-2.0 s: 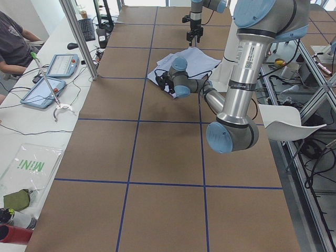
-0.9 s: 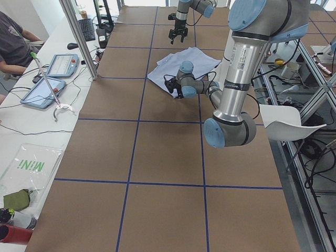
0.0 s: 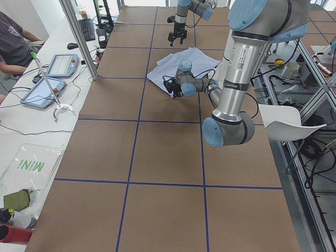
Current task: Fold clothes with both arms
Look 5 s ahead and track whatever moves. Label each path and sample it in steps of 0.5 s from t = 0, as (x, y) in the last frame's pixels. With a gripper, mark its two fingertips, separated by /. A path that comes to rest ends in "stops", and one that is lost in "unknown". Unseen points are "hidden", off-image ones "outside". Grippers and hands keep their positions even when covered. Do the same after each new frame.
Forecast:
light blue shirt: (183, 70) (175, 73) (168, 75) (161, 78) stops
robot's left gripper: (174, 96)/(174, 96) (151, 87)/(151, 87) (127, 86)/(127, 86) (126, 87)/(125, 82) (132, 89)/(130, 79) (133, 89)/(130, 79) (133, 90)/(130, 79) (133, 90)/(130, 79) (135, 89)/(132, 78) (162, 83)/(158, 73) (189, 88)/(183, 79)
robot's right gripper: (172, 47)/(181, 44) (172, 47)/(181, 45) (173, 48)/(182, 46) (181, 56)/(188, 53) (187, 64)/(194, 60) (188, 68)/(195, 64) (186, 67)/(190, 65) (187, 67)/(190, 65) (188, 64)/(189, 64) (192, 61)/(192, 61) (193, 61)/(193, 61)

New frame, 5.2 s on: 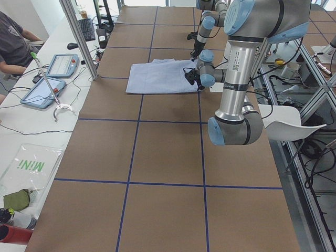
light blue shirt: (163, 77) (163, 77) (163, 77) (163, 77) (161, 76) (156, 76) (152, 77) (151, 78) (150, 77) stops
robot's left gripper: (198, 90)/(191, 82) (205, 92)/(199, 85) (203, 91)/(199, 86) (200, 86)/(200, 86) (194, 69)/(194, 69) (177, 61)/(177, 61) (169, 62)/(169, 62) (156, 66)/(156, 65) (146, 71)/(146, 71) (137, 81)/(137, 81) (129, 91)/(126, 85)
robot's right gripper: (193, 61)/(193, 61) (193, 61)/(193, 61) (193, 61)/(193, 61) (193, 61)/(193, 60) (191, 52)/(191, 52) (181, 43)/(181, 43) (172, 43)/(172, 43) (159, 44)/(159, 44) (148, 49)/(148, 49) (141, 56)/(141, 56) (131, 60)/(133, 60)

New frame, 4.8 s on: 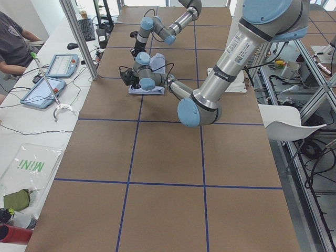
robot's left gripper: (131, 87)/(131, 86) (126, 92)/(121, 82) (127, 95)/(125, 82) (125, 115)/(130, 102) (118, 149)/(129, 136) (122, 165)/(134, 150) (132, 173)/(143, 157) (134, 176)/(144, 159) (134, 175)/(143, 158) stops
robot's right gripper: (135, 61)/(136, 60) (125, 55)/(131, 53) (129, 41)/(135, 38) (138, 22)/(142, 19) (152, 9)/(152, 4) (166, 7)/(165, 3) (171, 8)/(170, 5) stops

